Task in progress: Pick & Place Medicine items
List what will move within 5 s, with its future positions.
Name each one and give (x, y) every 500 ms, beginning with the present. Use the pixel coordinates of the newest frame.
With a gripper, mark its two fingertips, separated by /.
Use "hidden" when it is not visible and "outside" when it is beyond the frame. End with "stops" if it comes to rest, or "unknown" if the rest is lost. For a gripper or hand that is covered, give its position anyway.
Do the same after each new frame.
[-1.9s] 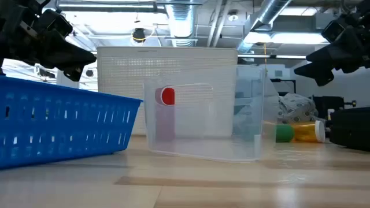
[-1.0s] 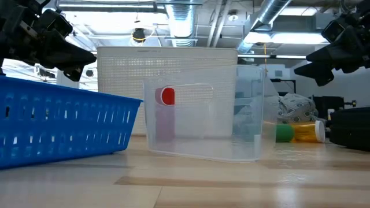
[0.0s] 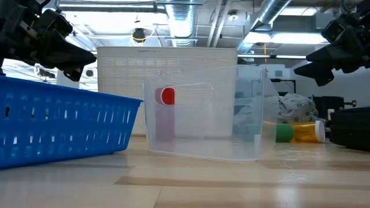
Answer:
robot's left gripper: (95, 60)/(93, 58) (99, 34)/(97, 30) (105, 28)/(103, 21) (100, 13)/(96, 2) (98, 6)/outside outside outside outside outside outside outside
robot's right gripper: (305, 61)/(294, 72) (305, 61)/(294, 72) (305, 61)/(294, 72) (303, 57)/(293, 70) (287, 38)/(285, 58) outside/(290, 20) outside (295, 3)/(304, 12) (269, 62)/(278, 63) (266, 100)/(276, 102) (276, 114)/(276, 114)

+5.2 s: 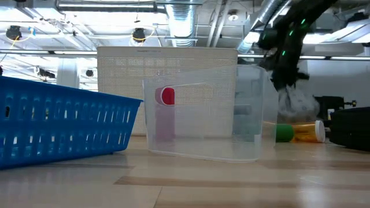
grey patterned cloth: (289, 105) (264, 28) (202, 22) hidden hidden hidden hidden hidden hidden hidden hidden
robot's right gripper: (276, 96)/(276, 96) (273, 9)/(273, 9) (203, 10)/(203, 10) (184, 49)/(184, 49) (179, 61)/(184, 65) (200, 17)/(209, 28) outside (314, 69)/(330, 75) (299, 94)/(308, 96) (294, 117)/(301, 115) (306, 128)/(316, 128)

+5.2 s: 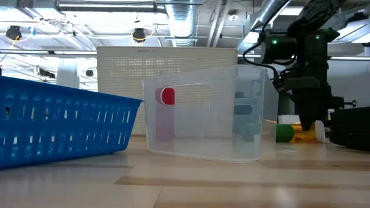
amber pill bottle with white cap: (306, 132) (306, 132) (307, 119) (304, 84) (271, 9) (205, 7) (139, 5) (94, 10) (97, 29) (55, 89) (25, 125)
robot's right gripper: (303, 131)/(311, 131) (306, 138)/(312, 136) (309, 136)/(313, 136) (303, 88)/(311, 96) outside/(276, 12) outside outside outside/(95, 28) (78, 24)/(99, 56) (80, 30)/(104, 65) outside/(98, 27)

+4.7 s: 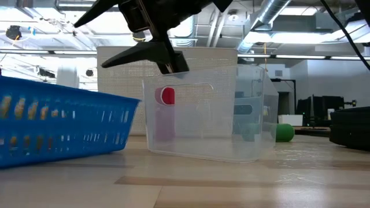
amber pill bottle with white cap: (26, 124) (24, 127) (20, 128) stops
amber pill bottle with white cap: hidden hidden hidden hidden hidden hidden hidden hidden hidden (19, 78) (48, 105)
robot's left gripper: outside outside outside outside outside outside outside outside outside (26, 74)/(41, 51) (39, 95)/(55, 66)
robot's right gripper: (79, 29)/(103, 63) outside outside outside outside outside outside outside outside outside outside

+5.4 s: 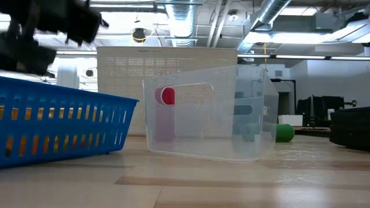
amber pill bottle with white cap: hidden hidden hidden hidden hidden hidden hidden (52, 49) (61, 91) (17, 94) (11, 99)
robot's left gripper: (40, 67)/(54, 15) outside outside outside outside outside outside (49, 68)/(39, 47) (54, 82)/(46, 60) (89, 31)/(78, 6) (120, 49)/(119, 35)

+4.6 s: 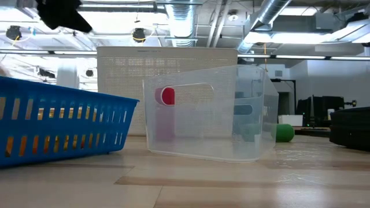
red bandage roll: (165, 114) (165, 114) (165, 114) (167, 111) (177, 98) (209, 101) (241, 104) (245, 105) (249, 106) stops
robot's left gripper: (93, 31)/(84, 9) (132, 52)/(134, 38) (154, 82)/(162, 77) (161, 96)/(171, 93) (173, 59)/(174, 57) (202, 30)/(204, 23) (216, 52)/(223, 22) outside outside outside outside
robot's right gripper: outside outside outside outside outside outside outside outside/(319, 4) (322, 76)/(307, 81) (278, 114)/(270, 112) (282, 141)/(273, 139)

